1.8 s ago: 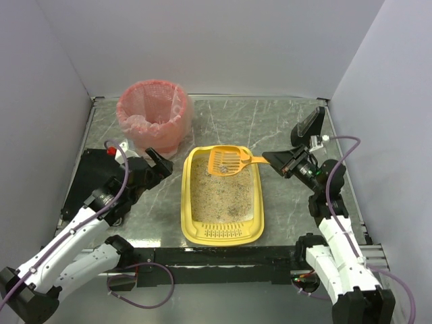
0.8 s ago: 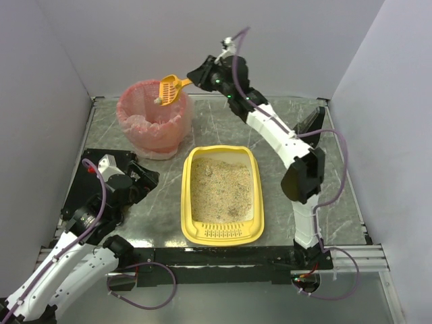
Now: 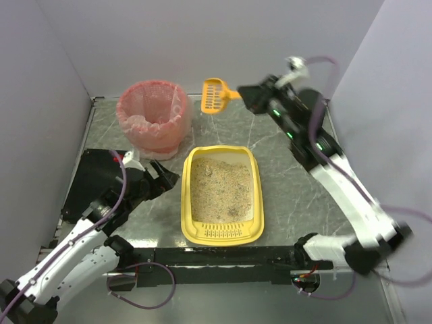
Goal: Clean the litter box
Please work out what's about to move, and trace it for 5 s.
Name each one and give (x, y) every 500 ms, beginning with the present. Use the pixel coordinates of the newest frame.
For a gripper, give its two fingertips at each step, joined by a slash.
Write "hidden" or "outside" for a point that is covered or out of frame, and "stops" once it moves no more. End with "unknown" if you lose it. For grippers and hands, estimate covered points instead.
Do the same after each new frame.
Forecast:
orange slotted litter scoop: (219, 95) (226, 176) (228, 177) (218, 170) (211, 171) (207, 173) (208, 176) (210, 171) (224, 169) (227, 164) (227, 156)
yellow litter box: (222, 195) (222, 195) (222, 195) (219, 193) (217, 191) (215, 188) (215, 186) (217, 186) (217, 186) (221, 187) (224, 190)
cluster of grey litter clumps: (209, 171) (209, 171) (208, 171) (205, 169) hidden hidden hidden hidden (217, 171) (217, 167) (216, 160)
robot's left gripper: (160, 185)/(178, 176) (173, 183)/(192, 176) (176, 184)/(195, 177) (181, 187)/(200, 180) (177, 186)/(195, 179) (177, 187)/(194, 180) (175, 186)/(192, 179) (174, 185)/(191, 177) (176, 184)/(193, 177) (181, 182)/(196, 178) (187, 180)/(201, 178)
robot's right gripper: (238, 88)/(242, 88) (243, 163)/(246, 164) (244, 165)/(247, 167) (233, 161)/(236, 163) (219, 167)/(222, 168) (213, 168)/(216, 170) (222, 176)/(225, 177) (230, 171)/(232, 173) (247, 172)/(248, 174) (251, 171)/(252, 172) (256, 164)/(255, 165)

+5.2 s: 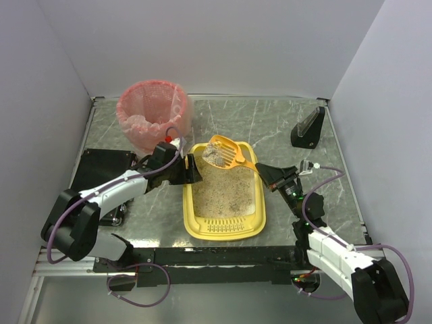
orange slotted litter scoop: (227, 154) (229, 154) (230, 155) (230, 161) (229, 171) (229, 175) (231, 178) (232, 171) (222, 152) (200, 112) (170, 91)
cluster of grey litter clumps: (216, 158) (217, 158) (218, 159) (221, 165) (224, 175) (225, 175) (224, 180) (225, 173) (214, 155) (192, 115) (162, 94)
robot's left gripper: (187, 180)/(202, 179) (187, 178)/(205, 178) (185, 170)/(204, 169) (184, 167)/(202, 165) (182, 171)/(199, 168) (178, 172)/(196, 169) (176, 172)/(194, 169) (169, 175)/(188, 170) (161, 176)/(179, 168) (156, 169)/(175, 159) (153, 175)/(171, 164)
robot's right gripper: (257, 163)/(256, 164) (260, 164)/(259, 165) (261, 163)/(260, 164) (264, 164)/(263, 166) (262, 171)/(261, 173) (260, 174)/(260, 175) (261, 175)/(261, 176) (262, 170)/(262, 171) (254, 151)/(254, 153) (232, 107)/(232, 110) (193, 84)/(195, 86)

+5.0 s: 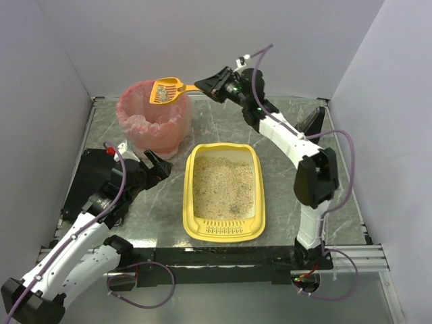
orange slotted litter scoop: (170, 90) (162, 94) (187, 127) (211, 161) (230, 188) (216, 185) (211, 185) (213, 185) (216, 182) (220, 176) (228, 172)
cluster of grey litter clumps: (162, 93) (152, 105) hidden hidden hidden hidden hidden hidden hidden hidden hidden
robot's left gripper: (153, 175)/(171, 164) (153, 179)/(171, 168) (155, 178)/(173, 168) (172, 175)/(189, 168) (177, 181)/(195, 175) (187, 192)/(204, 186) (187, 191)/(204, 184) (183, 187)/(200, 178) stops
robot's right gripper: (195, 84)/(196, 86) (174, 87)/(177, 85) (183, 87)/(186, 85) (247, 134)/(250, 134) (243, 174)/(247, 175) (227, 175)/(230, 176) (224, 174)/(226, 175) (233, 176)/(234, 177) (237, 174)/(238, 175) (246, 166)/(247, 168) (260, 168)/(260, 170)

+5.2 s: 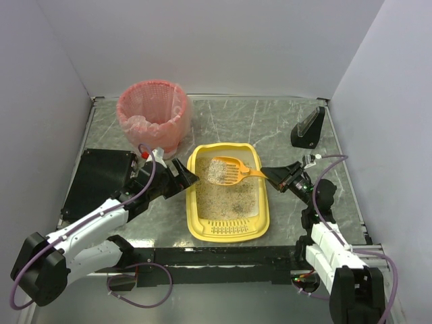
orange slotted litter scoop: (231, 171) (233, 171) (236, 171) (234, 164) (209, 127) (177, 89) (201, 103) (223, 124) (227, 172) (220, 171) (213, 170)
robot's left gripper: (181, 187)/(198, 177) (184, 185)/(199, 176) (183, 184)/(198, 175) (177, 183)/(193, 174) (165, 184)/(182, 174) (160, 191)/(176, 179) (160, 193)/(176, 181) (172, 188)/(188, 178) (180, 177)/(196, 168) (183, 179)/(199, 171) (185, 178)/(201, 170)
robot's right gripper: (262, 168)/(262, 169) (263, 170)/(261, 172) (267, 166)/(267, 167) (268, 159)/(268, 161) (241, 116)/(242, 118) (190, 75)/(193, 77) (179, 89)/(182, 88) (247, 124)/(250, 124) (242, 166)/(245, 167) (236, 162)/(239, 164) (227, 163)/(230, 164)

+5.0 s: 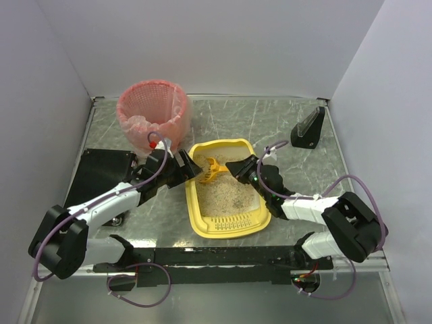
orange slotted litter scoop: (213, 170) (212, 169) (220, 168) (234, 163) (233, 167) (232, 170) (234, 168) (239, 166) (237, 163) (216, 139) (174, 99)
robot's left gripper: (185, 178)/(201, 170) (183, 178)/(200, 169) (182, 178)/(199, 169) (181, 177)/(198, 168) (181, 176)/(199, 168) (182, 175)/(199, 166) (181, 174)/(198, 166) (178, 174)/(195, 166) (168, 175)/(185, 167) (160, 181)/(178, 172) (155, 188)/(172, 178)
robot's right gripper: (228, 163)/(230, 164) (230, 165)/(231, 166) (246, 166)/(248, 168) (260, 164)/(262, 165) (263, 166)/(263, 168) (262, 168)/(261, 170) (266, 165)/(266, 166) (269, 164)/(269, 164) (267, 161)/(267, 162) (247, 130)/(247, 132) (197, 85)/(199, 88)

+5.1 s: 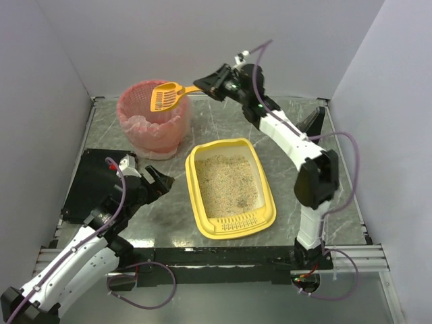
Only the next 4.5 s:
orange slotted litter scoop: (169, 95) (165, 100) (197, 119) (234, 151) (241, 178) (248, 183) (251, 184) (253, 182) (259, 179) (263, 180)
yellow litter box: (230, 189) (230, 189) (230, 189) (230, 189) (230, 189) (230, 189) (231, 188) (236, 184) stops
robot's left gripper: (155, 189)/(172, 178) (155, 192)/(171, 181) (161, 190)/(177, 180) (171, 165)/(190, 158) (196, 118)/(216, 128) (210, 128)/(224, 142) (217, 145)/(225, 157) (208, 152)/(211, 154) (196, 165)/(199, 166) (196, 166)/(199, 168)
robot's right gripper: (194, 83)/(195, 86) (174, 89)/(178, 88) (210, 79)/(214, 78) (252, 138)/(256, 137) (255, 169)/(258, 168) (261, 170)/(265, 169) (263, 172)/(267, 171) (264, 173)/(268, 172) (273, 165)/(277, 165) (268, 164)/(272, 164)

